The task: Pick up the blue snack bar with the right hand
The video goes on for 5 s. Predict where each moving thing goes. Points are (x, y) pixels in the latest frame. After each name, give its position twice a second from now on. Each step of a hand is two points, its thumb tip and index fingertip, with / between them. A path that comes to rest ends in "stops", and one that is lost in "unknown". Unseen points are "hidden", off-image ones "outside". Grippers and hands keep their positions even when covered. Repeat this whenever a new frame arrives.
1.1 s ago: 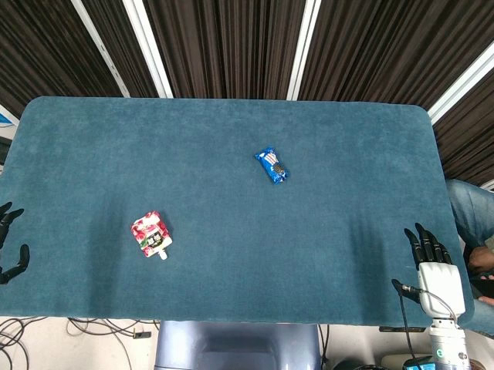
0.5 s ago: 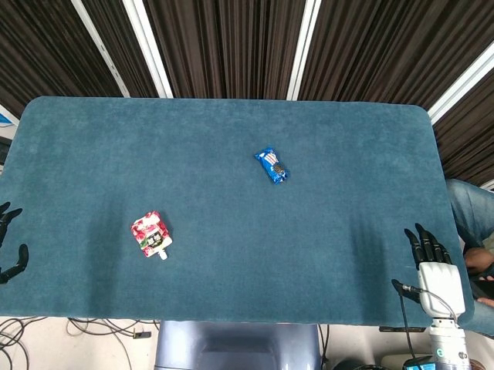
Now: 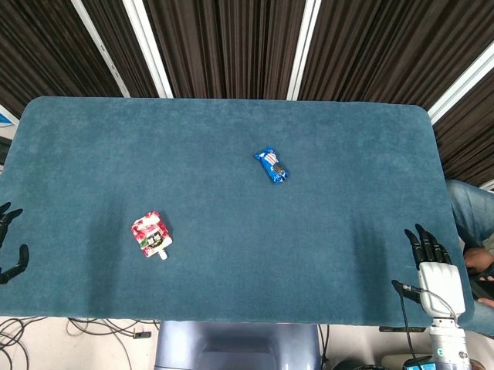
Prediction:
left robot hand: (24, 246)/(22, 210) (23, 246)/(21, 210) (23, 244)/(20, 209) (22, 245)/(19, 209) (23, 246)/(19, 210) (22, 244)/(19, 209) (19, 244)/(15, 209) stops
right robot hand: (394, 281)/(406, 230) (378, 270)/(386, 219) (346, 233)/(347, 183) (310, 209)/(310, 161) (286, 199)/(290, 154) (272, 196)/(278, 155) (267, 186)/(274, 153) (266, 183)/(272, 153) (268, 183)/(272, 156) (274, 182)/(277, 157) (281, 178)/(281, 152)

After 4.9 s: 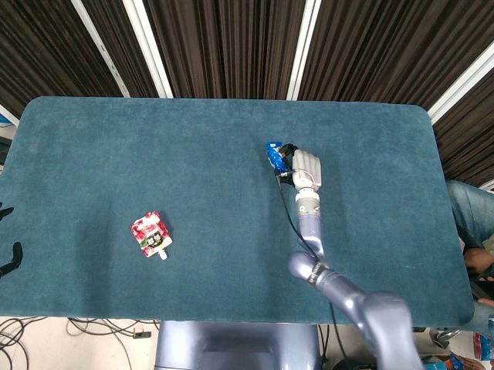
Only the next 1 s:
blue snack bar: (278, 158) (280, 166) (296, 183)
right robot hand: (280, 177)/(281, 151) (282, 183)/(282, 157) (301, 200)/(299, 176)

